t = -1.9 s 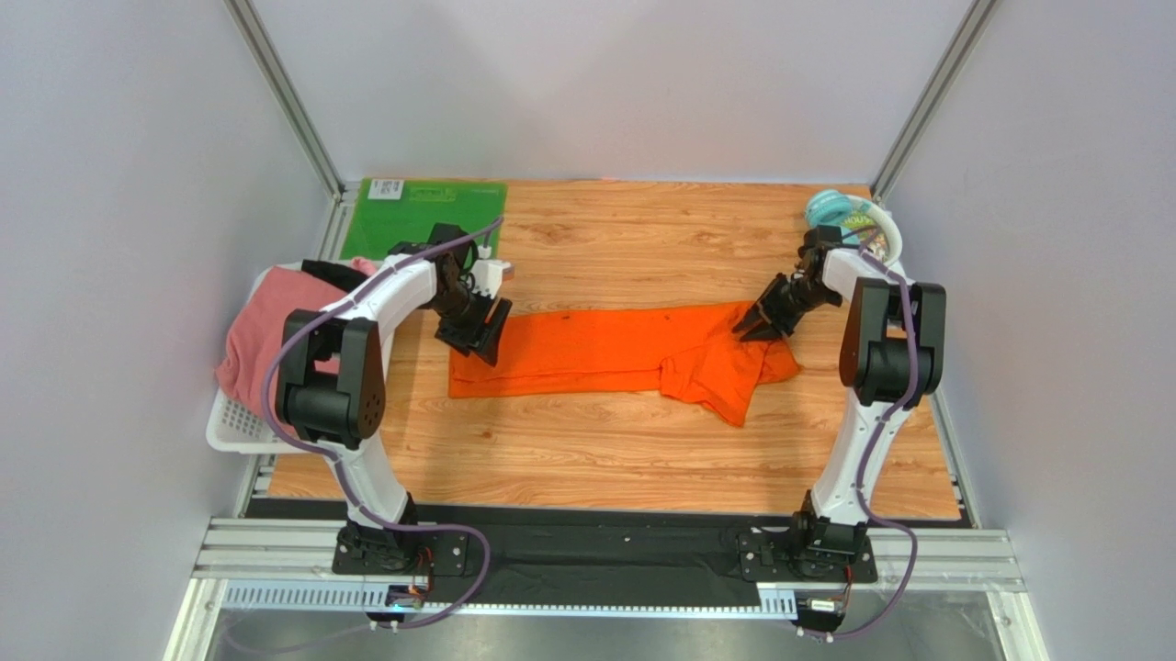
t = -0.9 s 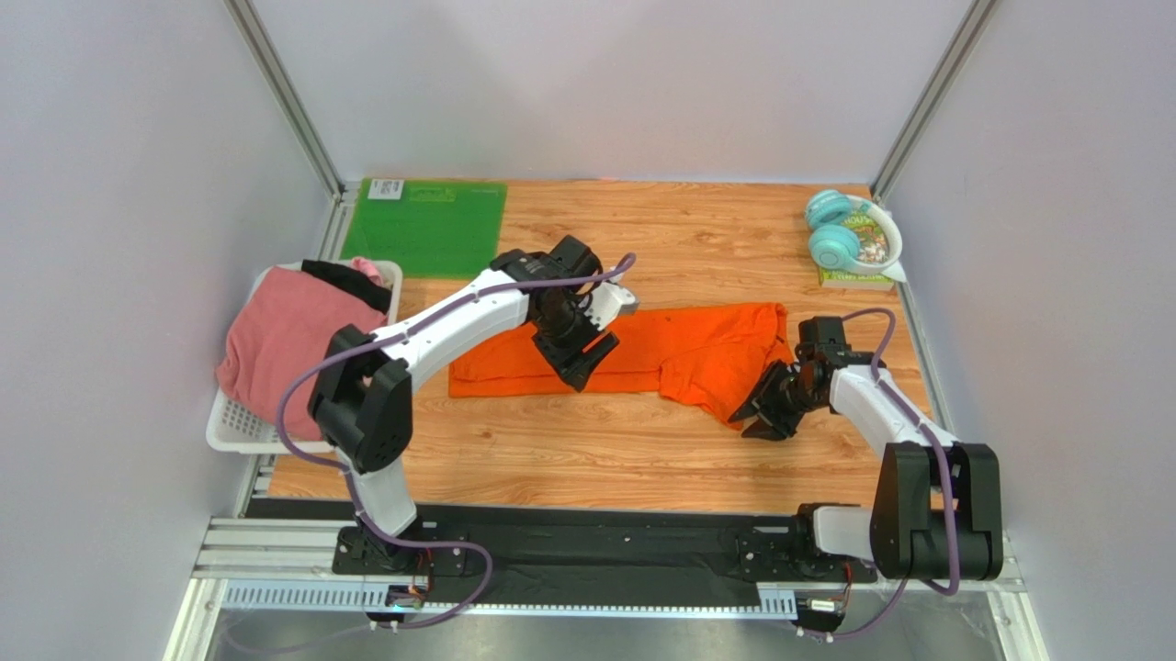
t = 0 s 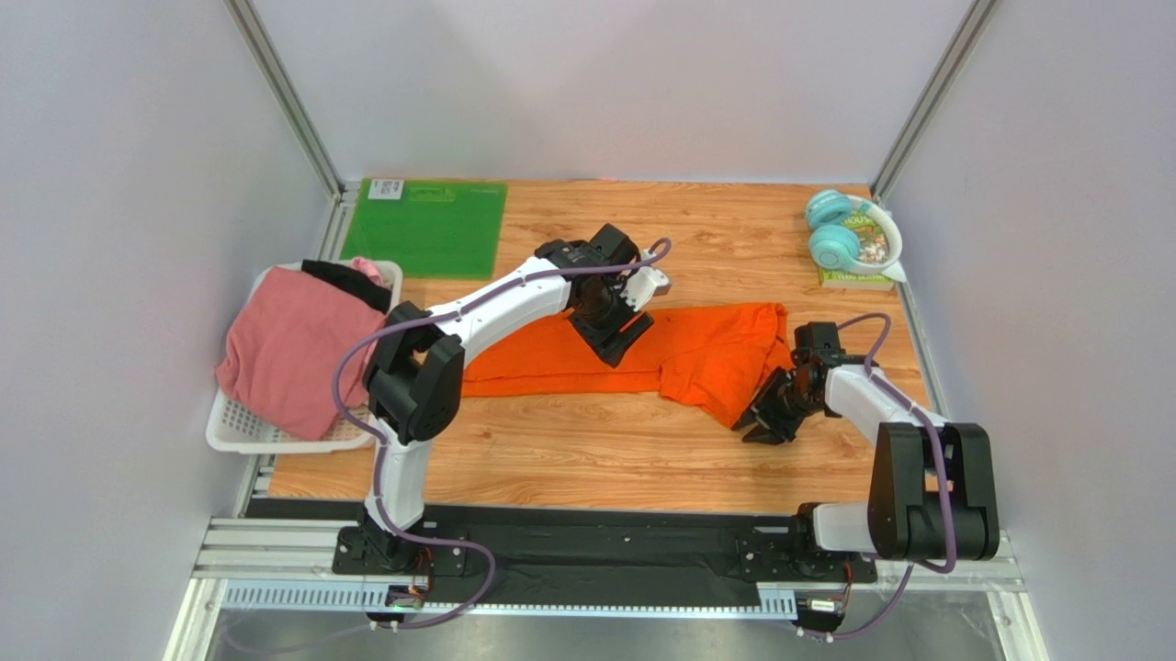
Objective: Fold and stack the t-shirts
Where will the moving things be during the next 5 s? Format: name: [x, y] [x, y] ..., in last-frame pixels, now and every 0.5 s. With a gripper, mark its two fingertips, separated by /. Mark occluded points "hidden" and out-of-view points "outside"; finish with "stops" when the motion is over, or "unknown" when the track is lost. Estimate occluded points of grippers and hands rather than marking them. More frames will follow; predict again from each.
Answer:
robot's left gripper: [598, 342]/[618, 365] [578, 335]/[599, 358] [560, 336]/[582, 357] [550, 331]/[573, 351] [547, 332]/[569, 352] [548, 332]/[570, 353] [545, 340]/[567, 360] [515, 327]/[539, 342] [501, 334]/[525, 346] stops
robot's right gripper: [734, 428]/[744, 438] [736, 427]/[741, 432] [742, 427]/[742, 427] [746, 399]/[746, 399] [743, 333]/[743, 333] [711, 317]/[722, 327] [713, 302]/[738, 319] [679, 376]/[700, 386] [679, 382]/[695, 390] [680, 388]/[689, 394] [683, 387]/[683, 387]

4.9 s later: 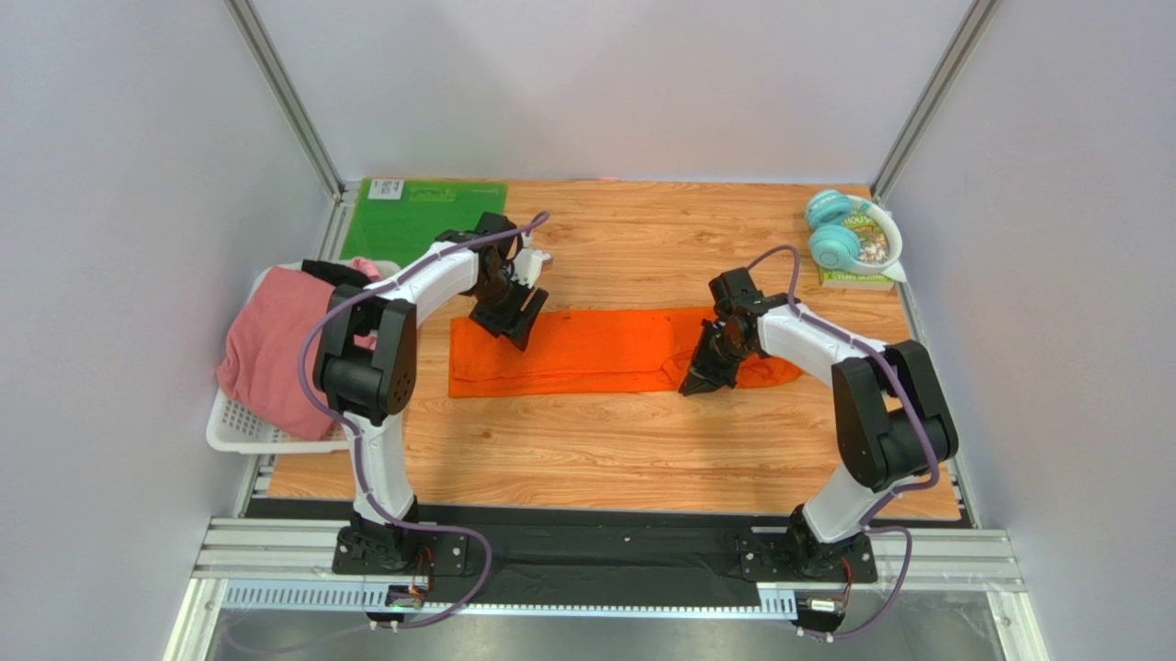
robot's left gripper: [500, 336]/[525, 349] [500, 339]/[524, 351] [499, 340]/[524, 353] [530, 345]/[552, 362] [610, 355]/[625, 380] [655, 348]/[669, 373] [667, 376]/[681, 402] [647, 335]/[665, 358] [644, 355]/[661, 376] [646, 365]/[662, 388] [659, 368]/[675, 390]
robot's right gripper: [684, 391]/[684, 391] [671, 352]/[671, 353] [642, 341]/[659, 347] [693, 329]/[710, 338] [722, 352]/[734, 360] [742, 354]/[753, 362] [736, 353]/[746, 361] stops

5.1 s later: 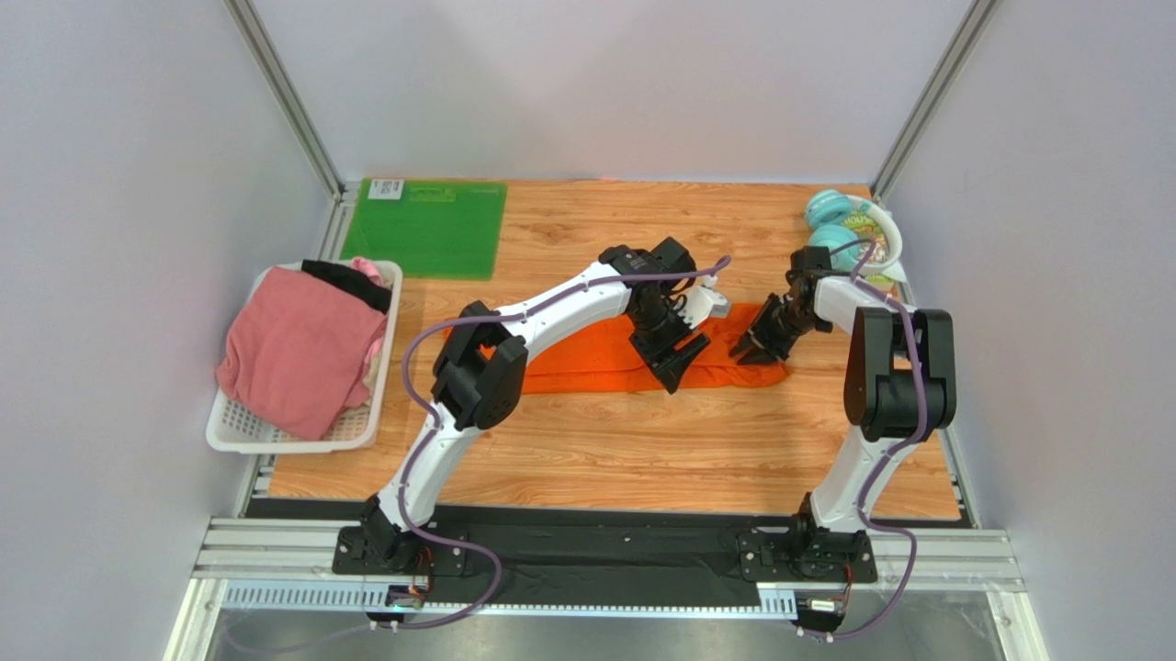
robot's left gripper: [659, 371]/[676, 392] [659, 354]/[677, 376] [650, 348]/[668, 370] [647, 346]/[647, 346] [644, 346]/[644, 346] [643, 342]/[643, 342] [631, 374]/[632, 376] [632, 357]/[643, 365] [633, 351]/[650, 360] stops
robot's right gripper: [732, 355]/[740, 362] [731, 355]/[738, 362] [730, 356]/[736, 362] [730, 356]/[736, 362] [730, 356]/[736, 362] [720, 338]/[729, 347] [709, 306]/[716, 316] [708, 314]/[716, 324] [710, 320]/[719, 330] stops

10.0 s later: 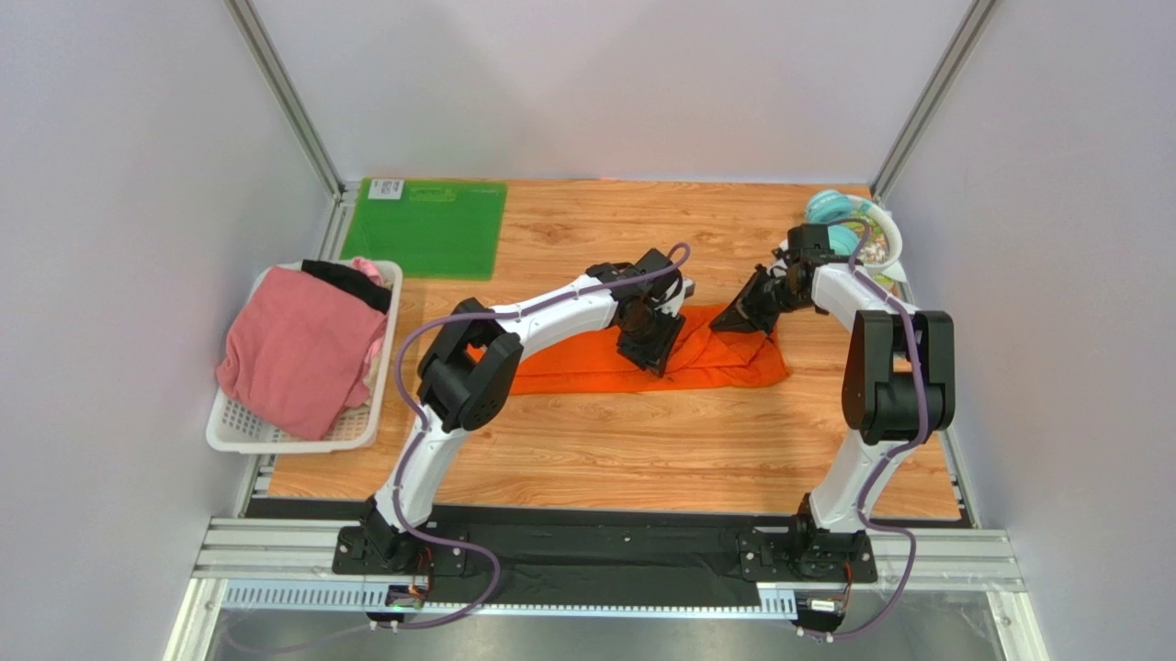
robot's left gripper: [647, 368]/[663, 375] [650, 370]/[658, 374] [654, 372]/[654, 372] [661, 350]/[661, 350] [647, 383]/[647, 383] [645, 391]/[645, 391] [647, 387]/[647, 387] [657, 402]/[667, 408] [652, 398]/[663, 404] [657, 399]/[667, 404] [662, 401]/[662, 401]
robot's right gripper: [713, 326]/[714, 327] [713, 326]/[714, 326] [713, 326]/[714, 326] [717, 336]/[718, 337] [721, 383]/[721, 384] [725, 378]/[725, 379] [729, 403]/[729, 403] [729, 410]/[730, 410] stops

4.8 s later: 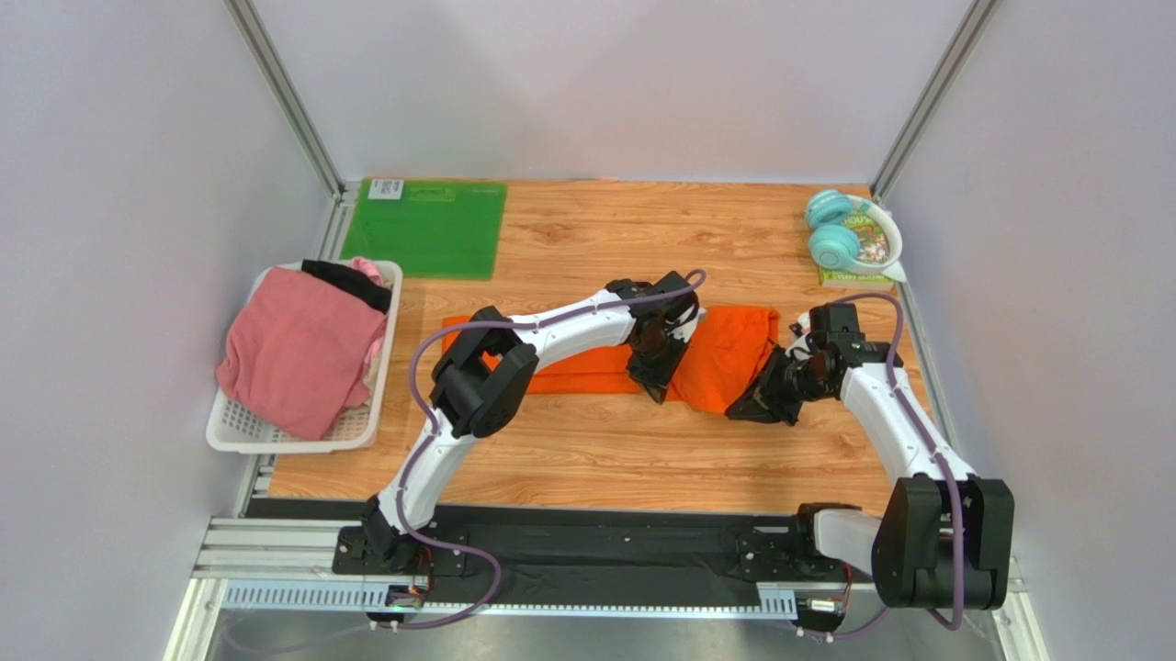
robot's left gripper: [662, 401]/[663, 402] [657, 400]/[657, 400] [660, 380]/[660, 380] [645, 407]/[649, 409] [655, 395]/[666, 399] [651, 401]/[661, 405] [655, 400]/[662, 403] [658, 404]/[658, 404] [657, 392]/[657, 392] [654, 381]/[654, 381] [638, 378]/[638, 378]
robot's right gripper: [729, 414]/[729, 414] [728, 414]/[729, 414] [728, 414]/[729, 414] [728, 416]/[729, 416] [727, 417]/[728, 417] [727, 417]/[727, 417] [726, 417]/[726, 418] [726, 420]/[726, 421] [724, 417]/[725, 417] [723, 375]/[723, 376] [719, 340]/[719, 340]

